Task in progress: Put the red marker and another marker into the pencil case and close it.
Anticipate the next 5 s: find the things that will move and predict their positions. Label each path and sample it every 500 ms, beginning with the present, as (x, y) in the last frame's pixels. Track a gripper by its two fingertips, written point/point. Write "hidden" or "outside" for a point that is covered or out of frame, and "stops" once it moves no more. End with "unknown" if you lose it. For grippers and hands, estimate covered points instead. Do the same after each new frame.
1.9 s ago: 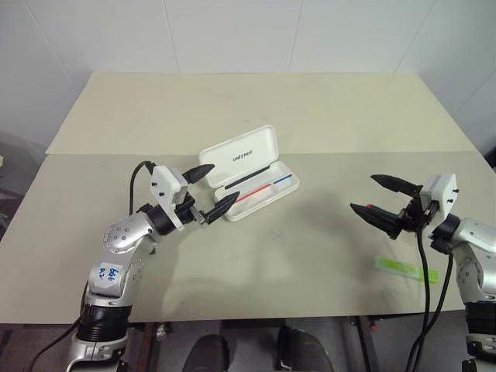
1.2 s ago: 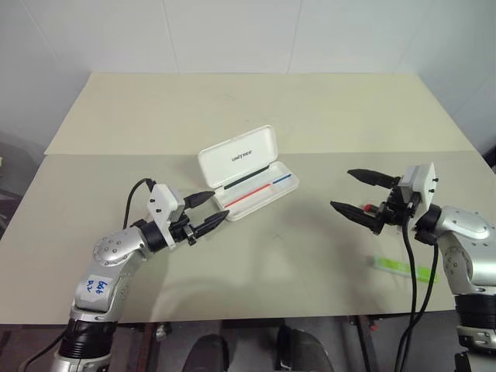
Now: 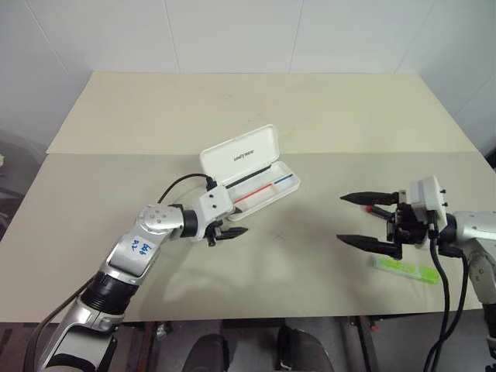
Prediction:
white pencil case: (250, 173) (259, 178) (264, 178) (274, 193) (283, 205) (284, 207) (284, 209) (278, 209) (275, 209) (274, 209) (268, 208)
red and black marker: (394, 218) (394, 218) (397, 220) (400, 221) (401, 222) (400, 221) (400, 221) (395, 218) (392, 216) (389, 219) (372, 201)
green highlighter: (406, 270) (406, 270) (408, 272) (410, 273) (411, 274) (411, 274) (411, 274) (405, 269) (403, 267) (400, 265) (395, 261)
small blue and white correction tape: hidden hidden hidden hidden hidden hidden hidden (146, 243) (143, 245) (141, 245) (136, 248)
left gripper: (243, 211)/(248, 229) (241, 215)/(246, 224) (243, 221)/(247, 226) (248, 235)/(251, 240) (252, 245)/(255, 251) (270, 241)/(274, 266) (270, 226)/(275, 255) (241, 196)/(247, 236) (224, 190)/(230, 231) (214, 186)/(220, 228) (209, 195)/(217, 236)
right gripper: (339, 198)/(336, 236) (356, 195)/(350, 232) (361, 190)/(354, 227) (359, 190)/(352, 227) (357, 189)/(350, 226) (353, 188)/(345, 224) (354, 188)/(346, 223) (380, 186)/(367, 212) (386, 204)/(378, 229) (391, 216)/(385, 226) (373, 197)/(369, 206)

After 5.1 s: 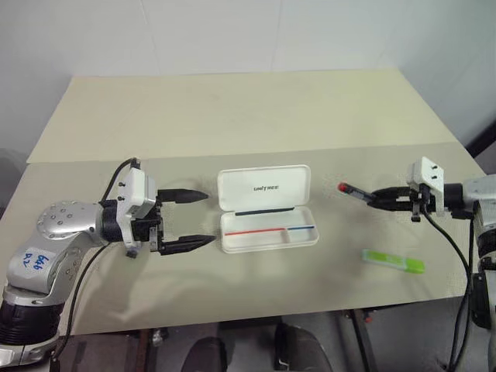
white pencil case: (267, 208) (273, 209) (273, 209) (273, 209) (273, 209) (276, 209) (277, 209) (276, 208) stops
red and black marker: (369, 198) (308, 220) (274, 226) (269, 216) (268, 226) (271, 222) (272, 215) stops
green highlighter: (394, 260) (399, 265) (399, 265) (399, 265) (399, 265) (403, 268) (405, 269) (402, 267) (398, 265) (376, 243) (354, 221)
left gripper: (208, 196)/(216, 237) (207, 198)/(217, 236) (206, 198)/(219, 235) (205, 198)/(219, 236) (208, 194)/(221, 232) (224, 199)/(236, 239) (253, 215)/(264, 258) (258, 211)/(269, 255) (250, 202)/(260, 246) (241, 200)/(252, 243) (232, 198)/(243, 239)
right gripper: (370, 194)/(367, 203) (310, 215)/(309, 227) (274, 220)/(275, 231) (271, 211)/(271, 221) (263, 195)/(264, 226) (304, 199)/(309, 236) (384, 212)/(376, 245) (414, 241)/(409, 277) (399, 243)/(397, 273) (376, 229)/(375, 251) (353, 215)/(353, 229)

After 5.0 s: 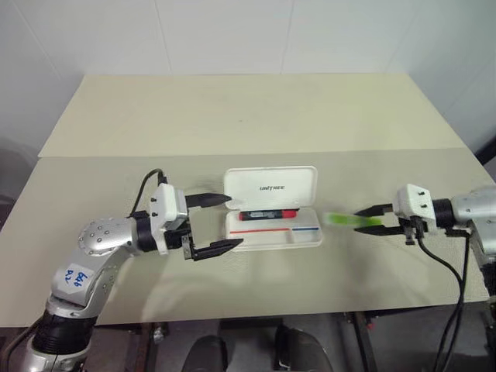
red and black marker: (268, 215) (270, 215) (267, 215) (264, 215) (264, 218) (264, 225) (264, 224) (264, 220) (264, 222) stops
green highlighter: (354, 221) (290, 226) (263, 240) (259, 236) (259, 236) (262, 240) stops
left gripper: (232, 198)/(243, 239) (190, 210)/(205, 246) (188, 219)/(205, 254) (189, 216)/(206, 251) (190, 213)/(207, 249) (192, 212)/(209, 247) (194, 212)/(211, 248) (198, 210)/(215, 246) (201, 211)/(218, 246) (204, 209)/(220, 245) (205, 208)/(221, 243)
right gripper: (353, 215)/(353, 229) (289, 219)/(293, 236) (260, 232)/(263, 249) (257, 229)/(261, 244) (257, 224)/(261, 242) (255, 219)/(262, 246) (250, 212)/(257, 247) (249, 206)/(256, 241) (248, 207)/(255, 242) (252, 209)/(259, 245) (258, 211)/(267, 250)

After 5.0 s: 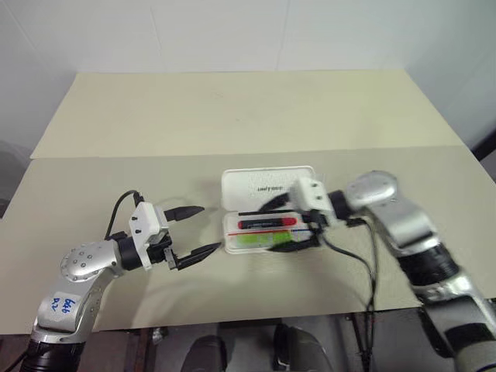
small blue and white correction tape: hidden hidden hidden (133, 248) (134, 245) (148, 234) (185, 211) (238, 208) (288, 219) (308, 229) (311, 233)
left gripper: (205, 208)/(221, 243) (174, 218)/(197, 246) (144, 228)/(173, 248) (122, 236)/(156, 250) (130, 236)/(147, 242) (148, 228)/(159, 230) (187, 206)/(196, 212) (240, 202)/(247, 212) (290, 213)/(294, 224) (311, 225)/(316, 234) (315, 221)/(320, 239)
right gripper: (258, 211)/(267, 250) (277, 203)/(285, 242) (296, 195)/(303, 234) (312, 189)/(318, 228) (311, 190)/(317, 230) (313, 191)/(319, 230) (326, 183)/(328, 222) (340, 196)/(344, 236) (368, 212)/(368, 249) (372, 219)/(370, 258) (373, 216)/(370, 257)

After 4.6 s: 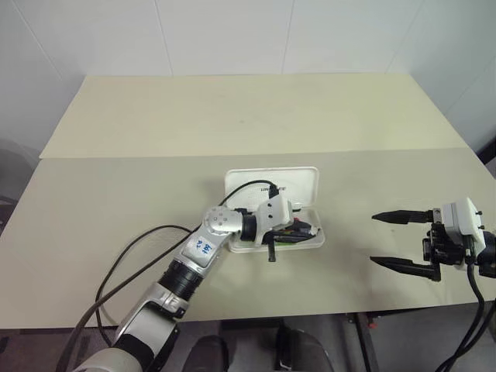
white pencil case: (274, 209) (276, 209) (277, 209) (275, 209) (273, 209) (273, 209) (273, 210) (275, 217) (277, 229) stops
left gripper: (312, 226)/(316, 236) (315, 220)/(321, 239) (319, 215)/(326, 244) (291, 206)/(300, 242) (235, 200)/(243, 225) (198, 190)/(201, 196) (209, 175)/(211, 178) (234, 186)/(236, 190) (255, 215)/(256, 219) (269, 232)/(271, 236) (270, 232)/(272, 235)
right gripper: (371, 217)/(370, 257) (373, 216)/(370, 256) (374, 214)/(369, 255) (360, 209)/(358, 250) (344, 200)/(344, 239) (338, 193)/(338, 231) (338, 194)/(337, 232) (336, 199)/(336, 237) (338, 197)/(337, 235) (342, 189)/(340, 229) (337, 190)/(334, 230)

